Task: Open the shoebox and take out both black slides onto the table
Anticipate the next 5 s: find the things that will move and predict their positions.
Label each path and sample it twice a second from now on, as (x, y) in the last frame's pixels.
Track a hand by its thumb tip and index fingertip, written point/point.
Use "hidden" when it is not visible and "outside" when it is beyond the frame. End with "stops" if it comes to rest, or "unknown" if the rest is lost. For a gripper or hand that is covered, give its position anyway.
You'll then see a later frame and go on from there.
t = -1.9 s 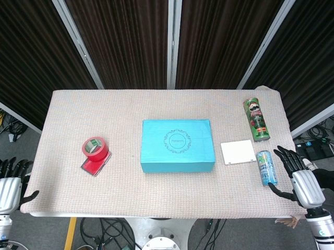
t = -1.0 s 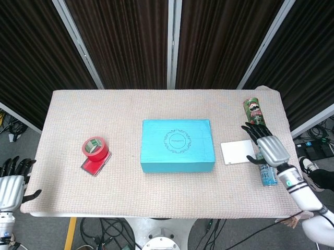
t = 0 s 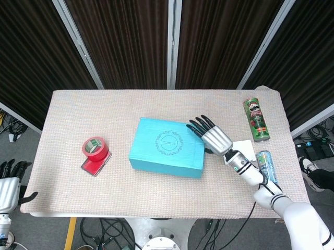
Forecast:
turquoise shoebox: (167, 147) (160, 148) (158, 146) (169, 130) (170, 129) (169, 130) (169, 130) (169, 130) (170, 133) stops
black slide sandal: hidden hidden (159, 157) (164, 157) (165, 156) (165, 156) (165, 156) (165, 157) (159, 158) (184, 135) (222, 135)
left robot hand: (38, 193)/(31, 163) (37, 194)/(31, 164) (37, 194)/(31, 165) (37, 196)/(30, 166) (38, 195)/(31, 165) (39, 195)/(32, 166) (38, 197)/(31, 168) (38, 197)/(31, 168) (39, 197)/(31, 168) (40, 195)/(34, 165) (45, 191)/(40, 161)
right robot hand: (205, 150)/(187, 125) (199, 151)/(186, 136) (200, 147)/(194, 127) (205, 122)/(211, 109) (201, 124)/(209, 98) (192, 155)/(188, 130) (180, 168)/(168, 146) (172, 164)/(163, 144) (172, 161)/(163, 138) (201, 143)/(194, 125) (239, 144)/(230, 125)

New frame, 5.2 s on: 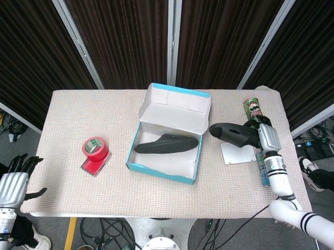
black slide sandal: (238, 135) (238, 135) (239, 147) stops
black slide sandal: (166, 144) (166, 144) (166, 144) (166, 144) (166, 144) (166, 144) (168, 144) (167, 137) (136, 124) (98, 123) (102, 133)
left robot hand: (46, 189)/(43, 159) (62, 172)/(64, 141) (87, 159)/(94, 129) (127, 156)/(139, 129) (150, 156)/(161, 131) (152, 155)/(162, 132) (154, 156)/(161, 137) (150, 152)/(156, 135) (118, 144)/(121, 127) (85, 144)/(88, 124) (82, 152)/(81, 126)
right robot hand: (254, 144)/(245, 124) (255, 142)/(251, 105) (252, 145)/(245, 112) (247, 133)/(252, 94) (255, 135)/(263, 95) (257, 135)/(266, 95) (258, 135)/(268, 95) (257, 135)/(267, 95) (256, 140)/(264, 99) (258, 148)/(264, 107) (262, 155)/(270, 116)

